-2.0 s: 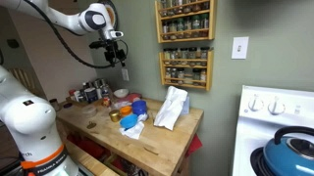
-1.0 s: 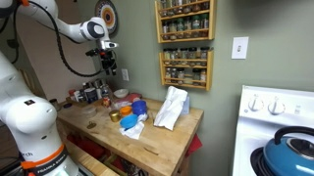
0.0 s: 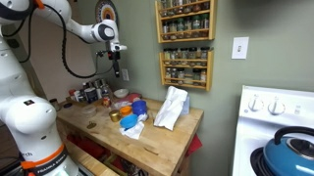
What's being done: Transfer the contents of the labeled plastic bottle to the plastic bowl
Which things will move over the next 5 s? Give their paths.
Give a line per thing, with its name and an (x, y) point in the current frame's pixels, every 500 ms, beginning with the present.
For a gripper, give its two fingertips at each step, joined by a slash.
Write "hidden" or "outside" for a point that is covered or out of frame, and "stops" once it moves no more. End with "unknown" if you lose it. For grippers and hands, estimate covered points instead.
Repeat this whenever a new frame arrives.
gripper: (118, 78)/(117, 76) (113, 85)/(115, 82) (112, 85)/(115, 82) (107, 91)/(109, 87) (110, 92)/(111, 86) (111, 92)/(112, 86) (114, 90)/(115, 85) (110, 92)/(111, 87) (108, 96)/(108, 90) (106, 98)/(107, 92) (101, 99)/(102, 93)

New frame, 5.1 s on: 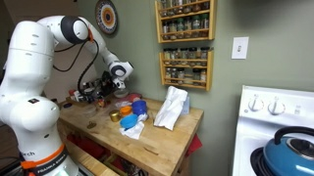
labeled clear plastic bottle: (101, 98) (101, 98) (101, 98) (101, 98) (101, 98) (100, 98) (100, 99) (100, 99) (101, 98) (102, 94) (102, 91)
gripper: (100, 99)/(102, 93) (98, 97)/(100, 92) (97, 94)/(99, 89) (94, 95)/(95, 91) (95, 96)/(96, 92) (95, 97)/(96, 93) (96, 99)/(97, 94) (97, 99)/(98, 96) (98, 98)/(100, 95) (99, 91)/(101, 89) (96, 86)/(100, 87)

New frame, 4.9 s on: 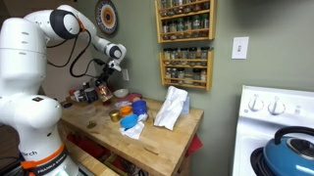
labeled clear plastic bottle: (102, 91) (100, 90) (100, 89) (97, 93) (96, 95) stops
gripper: (97, 87)/(100, 87) (94, 86)/(99, 88) (94, 86)/(98, 88) (90, 89)/(96, 93) (89, 93)/(95, 96) (90, 97)/(97, 100) stops

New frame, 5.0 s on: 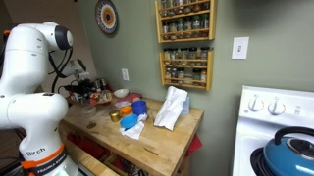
labeled clear plastic bottle: (96, 98) (96, 98) (96, 97) (96, 97) (96, 96) (96, 96) (95, 96) (96, 96) (99, 95) (102, 95) (103, 95)
gripper: (90, 98)/(98, 100) (91, 98)/(99, 100) (90, 98)/(99, 100) (91, 98)/(99, 100) (91, 97)/(99, 99) (91, 97)/(99, 98) (90, 96)/(99, 98) (90, 96)/(99, 98) (94, 96)/(101, 98) (99, 95)/(104, 97) (100, 95)/(105, 97)

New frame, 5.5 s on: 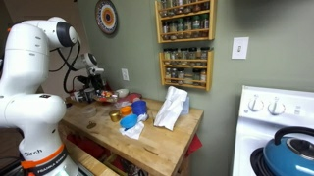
gripper: (101, 95)/(104, 97) (102, 94)/(103, 94) (99, 95)/(99, 95) (98, 96)/(98, 94) (97, 96)/(98, 93) (95, 97)/(97, 94) (95, 97)/(97, 94) (97, 97)/(100, 94) (99, 95)/(102, 92) (99, 93)/(103, 89) (99, 89)/(103, 86)

